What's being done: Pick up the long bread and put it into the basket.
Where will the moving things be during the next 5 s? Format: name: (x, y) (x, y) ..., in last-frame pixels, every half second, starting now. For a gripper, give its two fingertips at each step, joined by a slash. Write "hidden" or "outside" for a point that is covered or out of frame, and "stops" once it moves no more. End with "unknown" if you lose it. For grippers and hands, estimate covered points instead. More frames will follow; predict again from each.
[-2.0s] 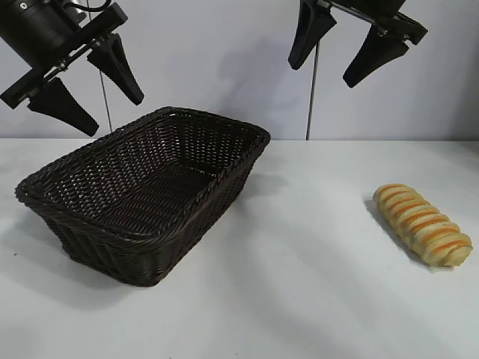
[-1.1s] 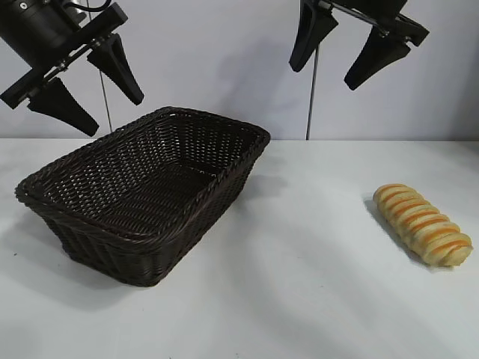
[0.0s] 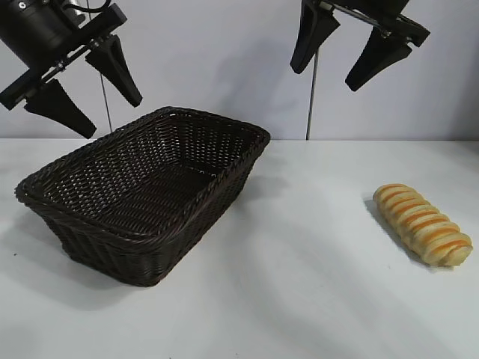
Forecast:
dark wicker basket: (143, 193) (143, 193) (143, 193) (143, 193) (143, 193) (143, 193) (143, 193) (147, 192) (156, 191) (168, 199) (195, 178)
left gripper: (91, 135)/(138, 103) (64, 105)/(115, 70) (10, 158)/(75, 111) (10, 198)/(66, 143) (12, 223)/(63, 163) (11, 232)/(63, 174) (23, 239)/(71, 182) (43, 250)/(80, 204) (60, 247)/(77, 222) (70, 249)/(78, 233) (76, 196)/(90, 187)

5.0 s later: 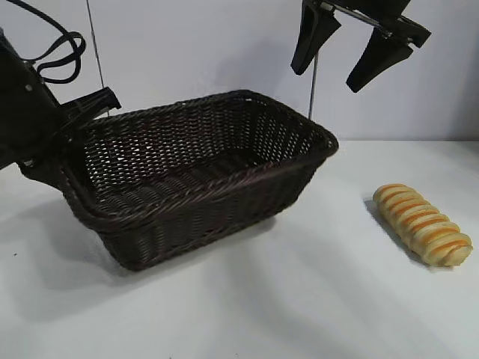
dark wicker basket: (195, 178) (197, 190) (198, 197) stops
left gripper: (76, 196)/(90, 187) (95, 172)/(111, 168) (103, 179)/(119, 177) (102, 186)/(118, 183) (88, 183)/(127, 180) (84, 155)/(134, 139) (87, 101)/(137, 78) (94, 99)/(143, 74) (96, 98)/(145, 73) stops
right gripper: (296, 72)/(352, 90) (297, 73)/(353, 91) (297, 73)/(353, 91) (297, 73)/(353, 91) (297, 73)/(353, 91) (297, 73)/(353, 91) (297, 73)/(353, 91) (297, 73)/(353, 91) (336, 104)/(394, 115) (376, 136)/(436, 139) (409, 167)/(470, 163)

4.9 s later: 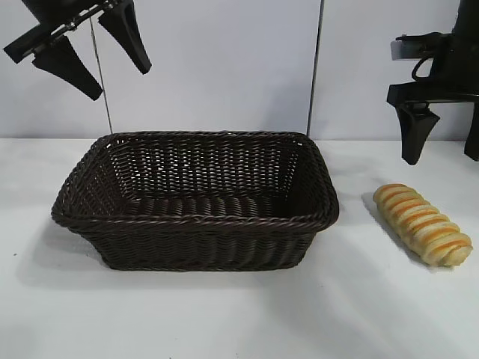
long striped bread: (421, 224) (421, 224) (421, 224) (422, 225) (411, 164) (399, 118) (323, 119) (244, 126) (233, 170) (228, 195) (228, 196)
right gripper: (410, 163)/(472, 159) (403, 190)/(462, 185) (396, 218)/(452, 211) (402, 227)/(440, 218) (393, 166)/(426, 157) (382, 118)/(415, 111) (305, 122)/(338, 112) (229, 133)/(262, 115) (220, 166)/(258, 151) (229, 157)/(271, 150) (260, 94)/(304, 100)

